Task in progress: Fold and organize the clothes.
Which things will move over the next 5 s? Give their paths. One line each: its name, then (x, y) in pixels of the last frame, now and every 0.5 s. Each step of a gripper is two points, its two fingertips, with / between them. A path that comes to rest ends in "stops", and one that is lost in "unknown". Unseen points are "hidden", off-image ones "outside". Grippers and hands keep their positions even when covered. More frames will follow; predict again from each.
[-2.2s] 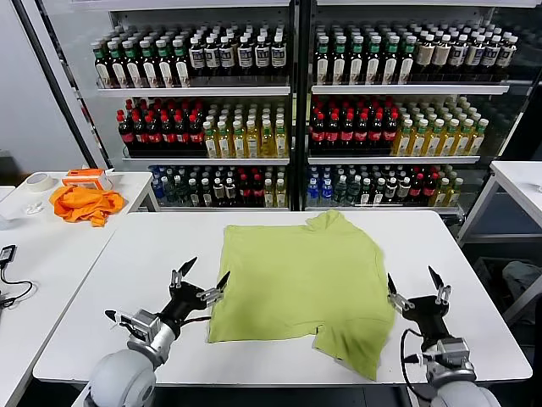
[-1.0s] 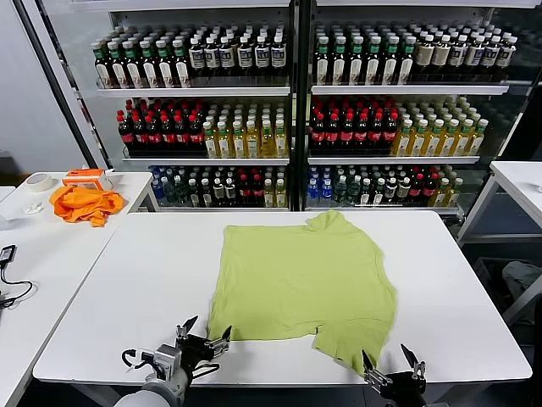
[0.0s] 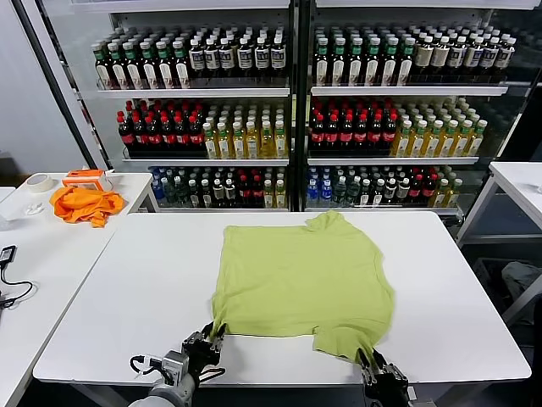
light green T-shirt: (305, 284) (303, 284) (300, 291) (297, 303) (297, 301) (298, 291) (299, 286) (299, 285) (300, 285) (300, 288) (300, 294)
robot's left gripper: (216, 326)/(225, 329) (218, 321)/(219, 321) (207, 322)/(208, 323) (198, 341)/(200, 341) (204, 327)/(206, 327) (216, 299)/(217, 299) (224, 282)/(225, 282) (219, 275)/(224, 276) (199, 277)/(220, 282) (201, 292)/(228, 299) (211, 303)/(222, 305)
robot's right gripper: (366, 353)/(360, 354) (365, 345)/(362, 345) (369, 357)/(366, 358) (373, 367)/(370, 367) (375, 334)/(373, 335) (382, 320)/(379, 321) (380, 315)/(377, 315) (383, 316)/(375, 317) (403, 318)/(374, 320) (396, 331)/(365, 332) (382, 335)/(371, 335)

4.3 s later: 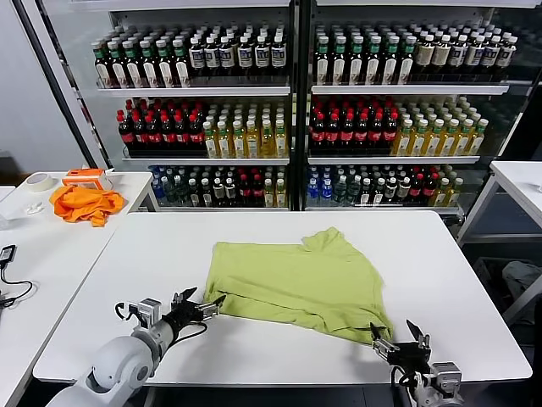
light green T-shirt: (300, 285) (300, 291) (300, 298) (300, 304) (299, 307) (298, 311) (298, 311) (298, 311) (297, 311) (294, 309) (293, 313)
robot's left gripper: (200, 289)/(227, 296) (207, 300)/(225, 304) (215, 309)/(217, 310) (208, 329)/(210, 330) (193, 311)/(210, 317) (190, 272)/(219, 278) (197, 263)/(224, 267) (194, 261)/(220, 266) (200, 265)/(218, 269) (211, 267)/(214, 267) (208, 268)/(210, 268)
robot's right gripper: (403, 328)/(368, 329) (387, 334)/(368, 334) (381, 337)/(378, 337) (389, 352)/(386, 352) (403, 330)/(381, 334) (381, 267)/(349, 270) (355, 240)/(327, 242) (344, 246)/(317, 247) (334, 248)/(319, 249) (330, 247)/(328, 247) (347, 256)/(345, 257)

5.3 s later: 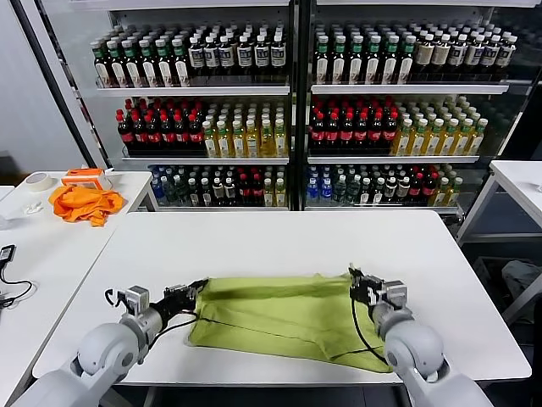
light green T-shirt: (292, 319) (295, 324) (296, 326) (296, 326) (296, 326) (288, 325) (220, 316) (226, 316) (237, 317) stops
robot's left gripper: (208, 281)/(209, 281) (210, 300)/(213, 301) (201, 293)/(221, 297) (195, 304)/(226, 306) (203, 309)/(221, 310) (194, 307)/(196, 307) (120, 276)/(122, 277) (187, 282)/(189, 282) (241, 283)/(242, 284) (263, 281)/(274, 283) (202, 283)/(231, 287)
robot's right gripper: (354, 276)/(352, 277) (362, 298)/(357, 299) (380, 302)/(353, 307) (398, 312)/(361, 317) (407, 314)/(369, 319) (413, 306)/(374, 310) (408, 301)/(370, 306) (409, 305)/(370, 309) (415, 306)/(376, 310) (417, 308)/(378, 311) (412, 306)/(374, 310)

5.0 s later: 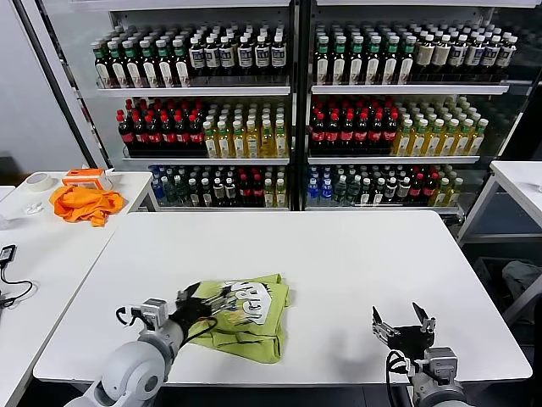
light green T-shirt: (240, 317) (240, 317) (206, 307) (173, 296) (180, 298) (216, 306) (248, 307) (253, 312) (252, 311) (252, 310) (290, 292)
robot's left gripper: (202, 283)/(231, 287) (187, 299)/(217, 302) (196, 304)/(208, 305) (169, 286)/(172, 286) (135, 250)/(138, 250) (247, 297)/(249, 298) (274, 270)/(289, 270) (207, 249)/(237, 252) (176, 251)/(207, 256) (159, 250)/(192, 254) (158, 252)/(190, 256)
robot's right gripper: (412, 306)/(374, 310) (416, 306)/(377, 309) (415, 306)/(376, 309) (416, 303)/(378, 306) (406, 300)/(369, 303) (411, 300)/(373, 303) (414, 295)/(375, 299) (355, 297)/(321, 302) (311, 295)/(285, 299) (293, 286)/(286, 287) (323, 259)/(320, 259)

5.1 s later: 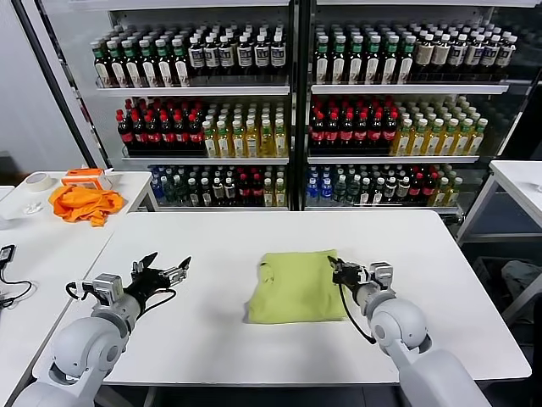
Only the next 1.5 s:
robot's left gripper: (159, 252)/(191, 256) (165, 242)/(197, 248) (168, 228)/(201, 237) (171, 216)/(205, 225)
robot's right gripper: (330, 259)/(328, 260) (369, 251)/(353, 253) (422, 241)/(387, 245) (444, 240)/(406, 244)

